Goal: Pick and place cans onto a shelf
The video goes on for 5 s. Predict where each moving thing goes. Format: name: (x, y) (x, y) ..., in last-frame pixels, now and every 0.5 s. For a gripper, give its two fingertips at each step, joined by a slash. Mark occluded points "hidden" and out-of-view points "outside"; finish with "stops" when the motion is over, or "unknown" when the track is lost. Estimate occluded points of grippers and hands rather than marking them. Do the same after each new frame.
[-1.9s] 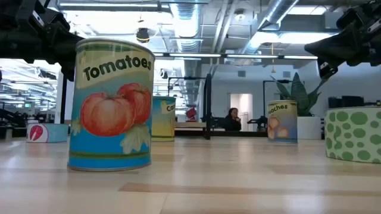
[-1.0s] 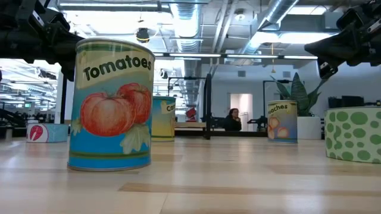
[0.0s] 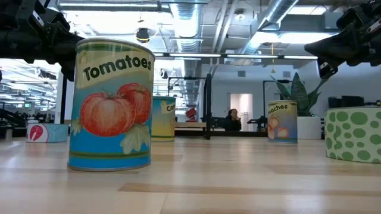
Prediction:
robot's left gripper: (100, 51)/(98, 47) (100, 51)/(98, 47) (100, 51)/(98, 47) (100, 51)/(98, 47) (100, 52)/(98, 47) (100, 52)/(97, 48) (103, 52)/(102, 48) (103, 33)/(101, 30) (103, 33)/(102, 30) (104, 39)/(103, 36) (104, 39)/(103, 36)
robot's right gripper: (307, 46)/(305, 48) (307, 46)/(305, 48) (307, 46)/(305, 48) (307, 46)/(305, 48) (307, 46)/(305, 48) (307, 44)/(305, 46) (303, 40)/(301, 43) outside (280, 14)/(281, 16) (273, 30)/(274, 31) (282, 78)/(282, 78)

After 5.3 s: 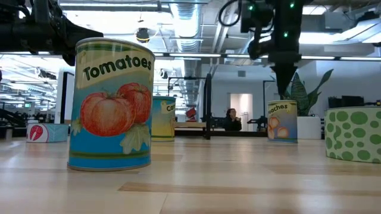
peaches can: (283, 121) (283, 121) (283, 121) (285, 121) (279, 116) (240, 76) (192, 42) (156, 53) (155, 83) (174, 102) (180, 105)
robot's left gripper: (104, 39)/(103, 36) (104, 39)/(103, 36) (104, 39)/(103, 36) (104, 39)/(103, 36) (104, 39)/(103, 36) (101, 38)/(98, 34) (84, 33)/(78, 27) (71, 26)/(64, 19) (74, 30)/(67, 24) (79, 34)/(73, 28) (79, 35)/(72, 29)
robot's right gripper: (282, 96)/(282, 96) (283, 103)/(283, 100) (284, 103)/(284, 101) (281, 112)/(283, 109) (276, 103)/(276, 103) (249, 51)/(249, 51) (192, 4)/(192, 4) (162, 39)/(162, 39) (158, 73)/(158, 73) (176, 88)/(176, 88) (176, 89)/(176, 88)

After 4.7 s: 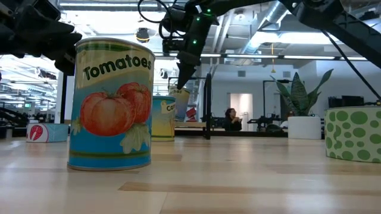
robot's left gripper: (79, 34)/(72, 29) (78, 39)/(72, 33) (92, 45)/(88, 40) (96, 3)/outside (133, 4)/(133, 2) (174, 65)/(173, 64) (189, 81)/(188, 80) (181, 91)/(181, 91) (172, 93)/(172, 93) (138, 93)/(137, 93) (124, 74)/(124, 73)
robot's right gripper: (177, 89)/(177, 89) (171, 86)/(171, 86) (179, 73)/(179, 73) (238, 22)/(237, 23) (268, 60)/(268, 60) (267, 86)/(267, 85) (268, 95)/(268, 94) (268, 95)/(268, 94) (268, 95)/(268, 94) (268, 95)/(268, 94) (270, 91)/(270, 90)

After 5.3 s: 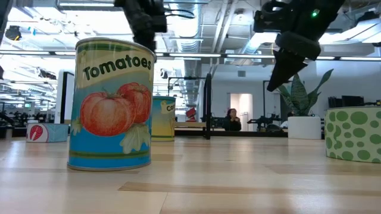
robot's left gripper: (158, 63)/(157, 62) (152, 93)/(151, 93) (141, 95)/(140, 94) (122, 94)/(121, 93) (119, 93)/(118, 92) (104, 79)/(103, 77) (102, 97)/(102, 97) (103, 102)/(103, 103) (105, 100)/(104, 101) (105, 99)/(104, 100) (144, 71)/(144, 70)

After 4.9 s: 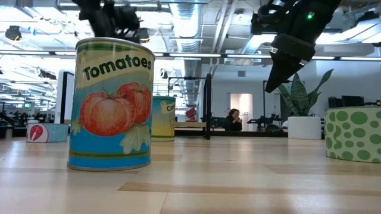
yellow and teal corn can: (160, 119) (160, 119) (160, 119) (157, 119) (152, 118) hidden hidden hidden hidden hidden hidden
robot's left gripper: (131, 84)/(130, 83) (157, 90)/(156, 89) (162, 92)/(161, 90) (160, 102)/(158, 101) (141, 105)/(141, 105) (130, 93)/(130, 93) (125, 75)/(125, 75) (115, 81)/(115, 81) (108, 88)/(108, 88) (105, 88)/(105, 88) (104, 88)/(104, 88)
robot's right gripper: (266, 92)/(267, 91) (287, 95)/(287, 94) (289, 95)/(289, 93) (289, 94)/(289, 92) (293, 91)/(293, 90) (298, 89)/(298, 89) stops

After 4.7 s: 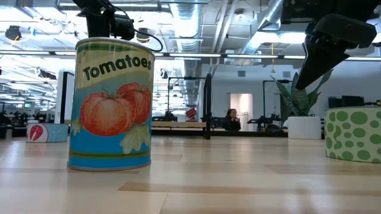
robot's left gripper: (105, 88)/(105, 88) (107, 84)/(107, 85) (133, 89)/(133, 89) (117, 95)/(116, 96) (114, 94)/(113, 95) (134, 83)/(134, 82) (141, 67)/(139, 63) (142, 51)/(137, 46) (135, 66)/(129, 59) (126, 77)/(121, 72) (129, 79)/(129, 79)
robot's right gripper: (298, 89)/(297, 89) (297, 89)/(297, 88) (296, 89)/(296, 88) (298, 90)/(297, 89) (298, 90)/(297, 89) (298, 90)/(297, 89) (309, 94)/(308, 94) (343, 97)/(344, 96) (357, 94)/(357, 94) (364, 92)/(364, 92) (378, 87)/(377, 87)

